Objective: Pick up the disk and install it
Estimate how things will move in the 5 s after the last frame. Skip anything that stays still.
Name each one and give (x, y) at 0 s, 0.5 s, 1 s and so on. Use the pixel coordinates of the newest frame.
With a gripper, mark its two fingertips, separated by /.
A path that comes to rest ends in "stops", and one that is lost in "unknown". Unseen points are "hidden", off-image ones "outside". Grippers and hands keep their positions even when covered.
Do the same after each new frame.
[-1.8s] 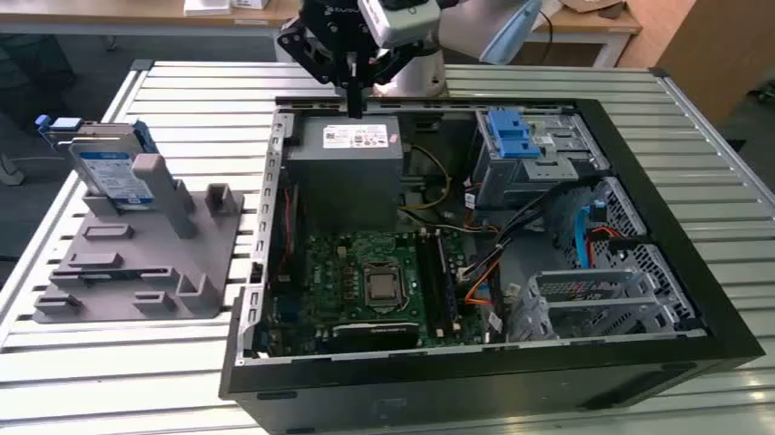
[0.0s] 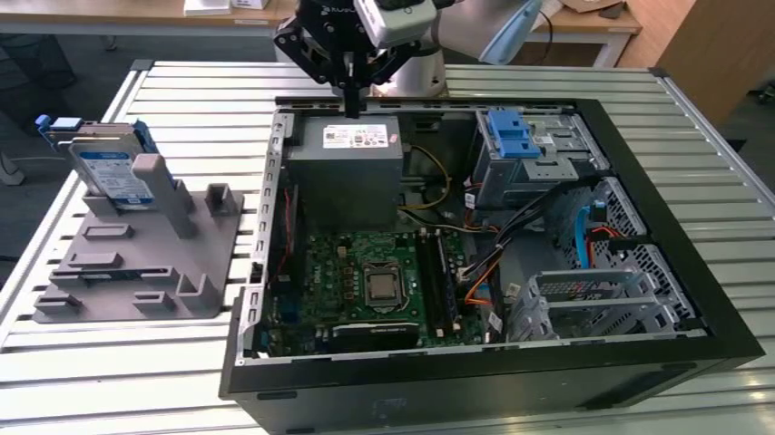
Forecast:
gripper: (354, 115)/(354, 115) (352, 115)/(351, 115) (350, 115)/(350, 115) (348, 115)/(347, 115) (345, 115)/(344, 115) (338, 116)/(337, 116) (333, 116)/(332, 116) stops

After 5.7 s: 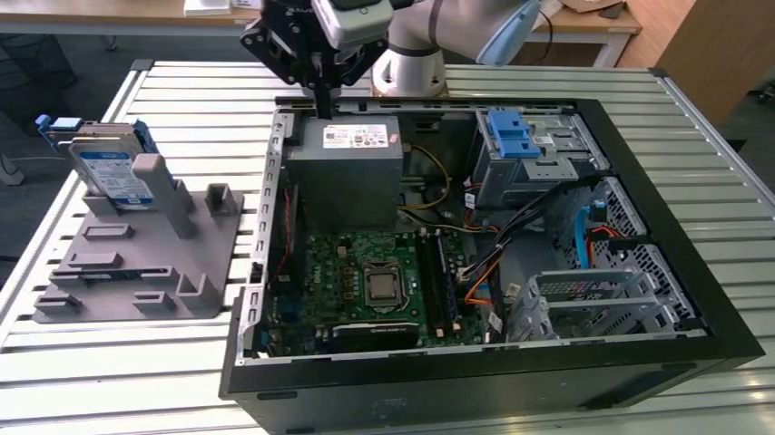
gripper: (327, 116)/(327, 116) (326, 116)/(325, 116) (323, 116)/(323, 116) (321, 116)/(321, 116) (318, 116)/(317, 116) (314, 116)/(314, 116) (312, 116)/(311, 116) (309, 117)/(309, 117) (307, 117)/(306, 117) stops

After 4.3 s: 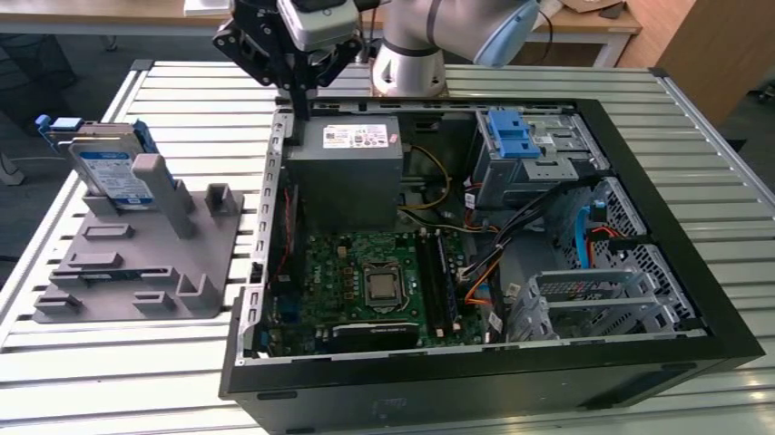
gripper: (305, 117)/(305, 117) (303, 117)/(303, 117) (301, 117)/(301, 117) (299, 118)/(299, 118) (297, 118)/(297, 118) (295, 118)/(295, 118) (295, 118)/(294, 118) (294, 118)/(293, 118) stops

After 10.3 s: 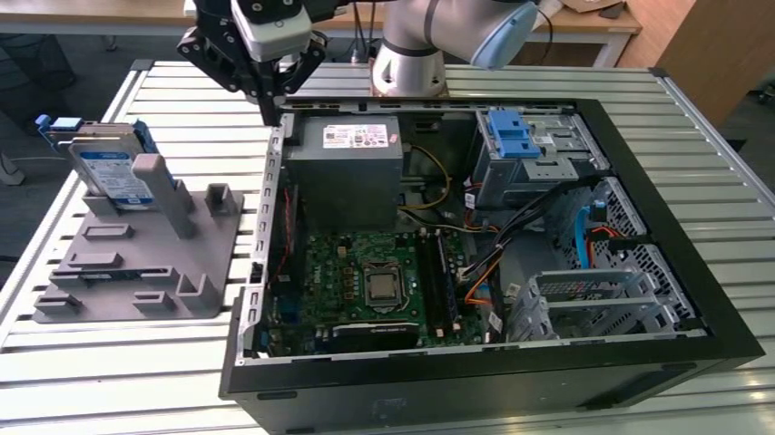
gripper: (276, 123)/(275, 123) (275, 123)/(274, 123) (273, 124)/(273, 124) (272, 124)/(272, 124) (271, 125)/(271, 124) (271, 125)/(270, 125) (269, 125)/(269, 125) (266, 125)/(265, 125) (264, 126)/(264, 126) (262, 126)/(261, 126) (255, 125)/(255, 125)

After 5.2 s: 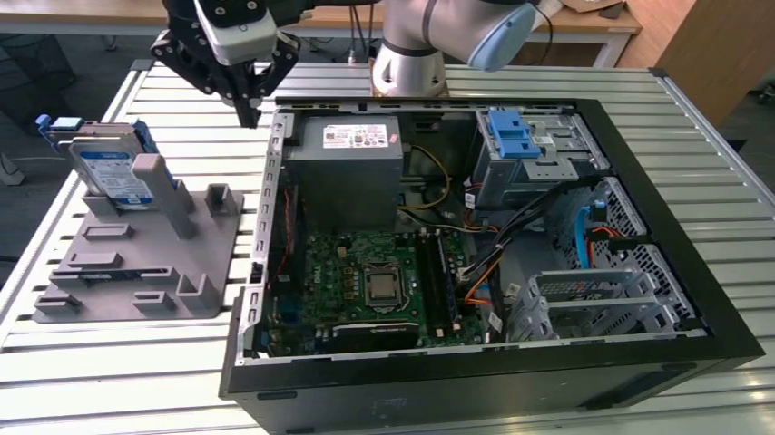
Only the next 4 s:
gripper: (252, 124)/(252, 124) (243, 121)/(242, 121) (234, 120)/(234, 120) (234, 120)/(233, 120) (233, 121)/(232, 120) (228, 121)/(228, 121) (223, 121)/(223, 121) stops

